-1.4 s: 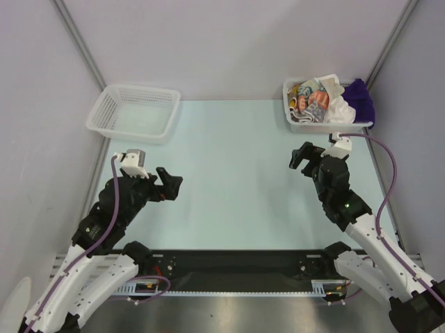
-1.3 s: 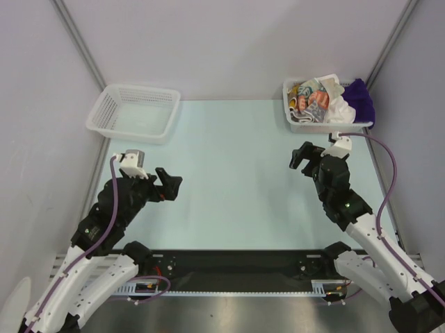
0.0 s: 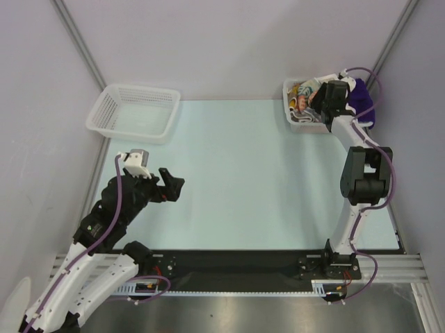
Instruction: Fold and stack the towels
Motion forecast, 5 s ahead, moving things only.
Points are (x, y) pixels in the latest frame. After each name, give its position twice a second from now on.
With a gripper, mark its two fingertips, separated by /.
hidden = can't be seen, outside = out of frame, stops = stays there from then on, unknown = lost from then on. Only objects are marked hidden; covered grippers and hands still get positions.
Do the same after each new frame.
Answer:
rabbit-print striped towel: (316, 100) (313, 100) (309, 100) (306, 101) (273, 130) (260, 171) (259, 182) stops
robot's left gripper: (160, 178)/(183, 179) (160, 178)/(183, 179) (160, 178)/(183, 179) (160, 178)/(183, 179) (163, 179)/(185, 179) (179, 192)/(199, 189) (204, 172)/(225, 171) (238, 136)/(257, 140) (244, 133)/(259, 135) (248, 139)/(256, 140) (246, 143)/(246, 143)
robot's right gripper: (313, 102)/(325, 108) (311, 99)/(314, 101) (315, 92)/(315, 92) (301, 67)/(301, 67) (271, 97)/(271, 97) (240, 204)/(242, 202) (285, 169)/(293, 171) (293, 175)/(299, 176) (295, 168)/(301, 171) (291, 163)/(297, 165) (292, 162)/(295, 164)

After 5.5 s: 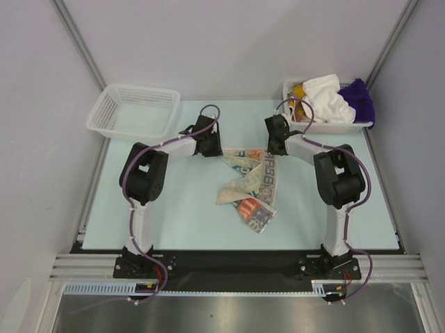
rabbit-print striped towel: (252, 183) (254, 180) (254, 180) (254, 180) (254, 176) (252, 145) (245, 141) (250, 170) (239, 173) (231, 158) (227, 159)
robot's left gripper: (218, 155)/(222, 154) (216, 147)/(224, 146) (220, 140)/(228, 139) (222, 144)/(226, 143) (222, 141)/(222, 141) (203, 100)/(203, 100) (192, 116)/(192, 116) (190, 116)/(190, 116) (205, 124)/(205, 124) (206, 95)/(206, 95) (204, 119)/(204, 119)
robot's right gripper: (276, 151)/(276, 151) (279, 149)/(280, 149) (279, 149)/(280, 150) (279, 150)/(279, 150) (279, 146)/(279, 146) (290, 101)/(290, 101) (308, 113)/(308, 113) (306, 109)/(306, 109) (273, 124)/(273, 124) (264, 108)/(264, 108) (259, 120)/(259, 120)

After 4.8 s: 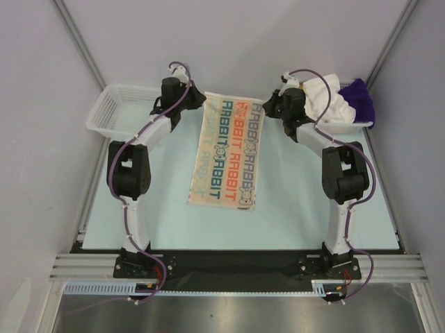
rabbit-print striped towel: (228, 153) (225, 171) (225, 174) (225, 177) (225, 179) (225, 181) stops
robot's left gripper: (206, 98)/(206, 98) (201, 138)/(201, 138) (199, 152)/(199, 152) (193, 168)/(193, 168) (191, 178)/(191, 178) (189, 182)/(189, 182) (188, 180)/(188, 180) (188, 192)/(188, 192) (185, 193)/(188, 192) (188, 181)/(192, 180) (200, 186)/(204, 186)
robot's right gripper: (264, 106)/(264, 106) (252, 136)/(252, 136) (256, 161)/(256, 161) (257, 174)/(257, 174) (256, 184)/(256, 184) (256, 189)/(256, 189) (257, 185)/(257, 185) (255, 198)/(255, 198) (256, 202)/(258, 201) (254, 190)/(261, 190) (246, 195)/(250, 194)

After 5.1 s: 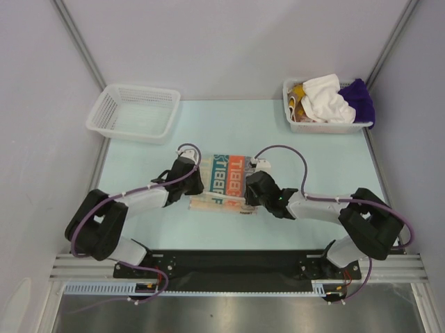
robot's left gripper: (199, 187)/(203, 187) (197, 194)/(200, 194) (194, 193)/(199, 193) (196, 185)/(202, 184) (213, 166)/(217, 165) (219, 162)/(221, 161) (213, 160)/(215, 160) (208, 158)/(211, 157) (196, 153)/(200, 151) (194, 152)/(198, 149) (191, 153)/(199, 150)
robot's right gripper: (245, 195)/(250, 195) (248, 205)/(252, 204) (244, 208)/(249, 207) (240, 188)/(245, 188) (228, 162)/(229, 162) (223, 162)/(223, 162) (237, 160)/(237, 160) (250, 159)/(250, 159) (251, 158)/(251, 158) (248, 145)/(249, 146) (256, 144)/(258, 145)

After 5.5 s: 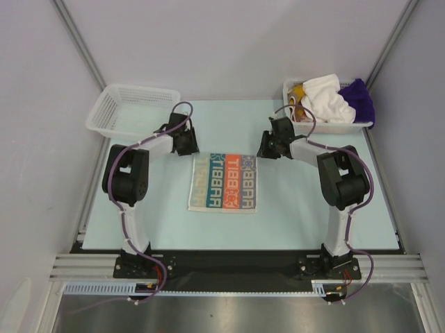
robot's left gripper: (192, 153)/(199, 151) (193, 153)/(198, 152) (196, 153)/(196, 153) (197, 150)/(197, 150) (199, 143)/(199, 143) (193, 149)/(199, 148) (195, 150)/(200, 149) (199, 152)/(199, 152) (200, 149)/(200, 149) (200, 146)/(200, 146) (198, 153)/(198, 153)
robot's right gripper: (258, 155)/(261, 156) (252, 156)/(256, 156) (255, 156)/(255, 156) (256, 153)/(256, 153) (258, 150)/(258, 150) (258, 150)/(258, 150) (257, 150)/(257, 150) (257, 150)/(257, 150) (257, 147)/(257, 147) (260, 147)/(260, 147) (261, 154)/(261, 154)

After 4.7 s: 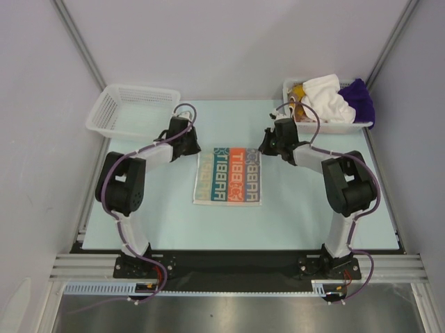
rabbit-print striped towel: (229, 176) (228, 179) (228, 182) (228, 184) (227, 186) (227, 188) stops
robot's left gripper: (200, 149)/(200, 149) (198, 153)/(198, 153) (197, 162)/(197, 162) (198, 173)/(198, 173) (195, 177)/(195, 177) (194, 185)/(194, 185) (193, 190)/(193, 190) (192, 190)/(192, 190) (193, 193)/(193, 193) (192, 195)/(192, 195) (187, 194)/(190, 193)
robot's right gripper: (260, 149)/(260, 149) (261, 157)/(261, 157) (261, 163)/(261, 163) (262, 175)/(262, 175) (262, 182)/(262, 182) (262, 188)/(262, 188) (262, 192)/(262, 192) (263, 192)/(263, 192) (264, 195)/(264, 195) (263, 197)/(263, 197) (266, 196)/(269, 196)

